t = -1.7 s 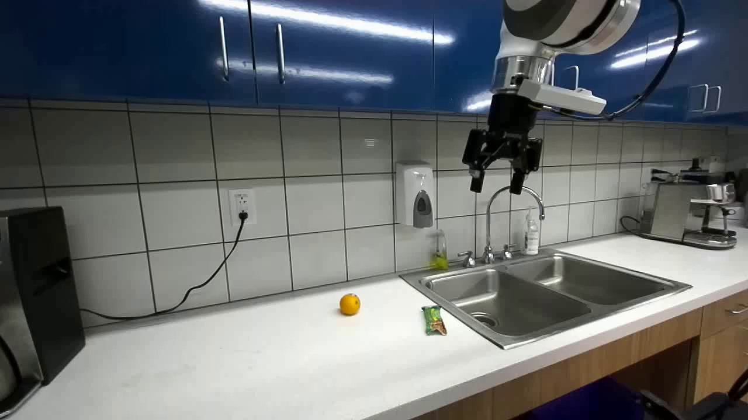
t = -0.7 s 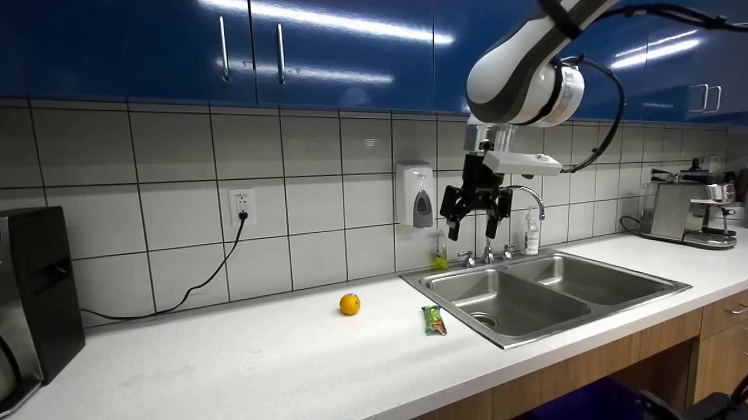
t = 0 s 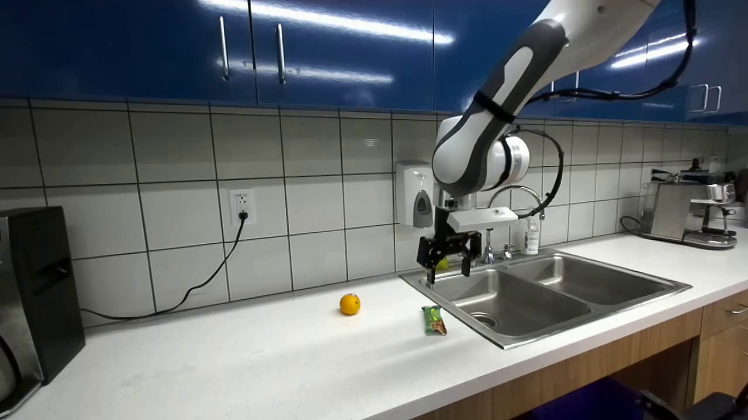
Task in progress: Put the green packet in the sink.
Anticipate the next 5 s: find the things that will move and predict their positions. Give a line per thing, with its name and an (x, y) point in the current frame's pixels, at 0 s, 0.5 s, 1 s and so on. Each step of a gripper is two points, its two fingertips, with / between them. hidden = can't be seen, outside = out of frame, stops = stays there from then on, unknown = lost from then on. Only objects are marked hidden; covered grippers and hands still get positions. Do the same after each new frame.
green snack packet: (434, 320) (434, 320) (434, 320) (434, 320) (434, 320) (434, 320) (436, 319) (437, 319) (435, 305) (434, 285) (438, 271)
gripper: (463, 274)/(433, 282) (448, 295)/(419, 304) (443, 305)/(415, 314) (445, 304)/(417, 312) (449, 304)/(421, 312) (450, 309)/(422, 318) (448, 315)/(428, 321) (442, 317)/(430, 321) (439, 309)/(427, 312) (434, 278)/(422, 280) (437, 264)/(425, 266)

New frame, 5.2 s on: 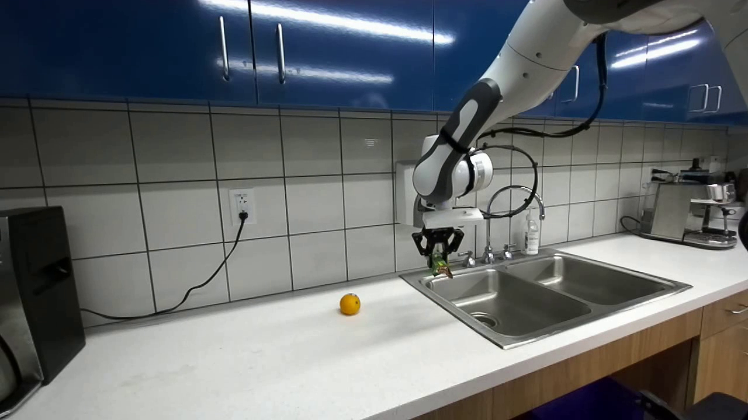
green snack packet: (439, 265) (464, 266) (485, 268) (499, 269) (500, 270) (502, 273) (508, 284) (515, 298) (515, 309) (514, 320) (512, 326)
gripper: (443, 264)/(430, 266) (468, 269)/(455, 271) (491, 267)/(478, 268) (505, 268)/(492, 269) (505, 268)/(492, 269) (506, 270)/(493, 272) (516, 280)/(503, 281) (524, 297)/(511, 297) (521, 309)/(508, 309) (521, 322)/(509, 322) (519, 325)/(508, 325)

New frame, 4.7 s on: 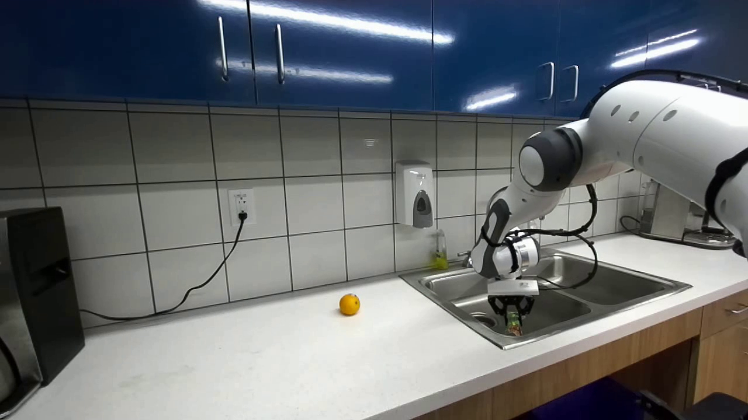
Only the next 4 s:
gripper: (520, 324)/(508, 324) (521, 324)/(506, 325) (526, 317)/(499, 318) (519, 301)/(492, 303) (517, 289)/(491, 293) (526, 286)/(500, 292) (533, 281)/(507, 288) (537, 277)/(511, 284) (543, 277)/(517, 284)

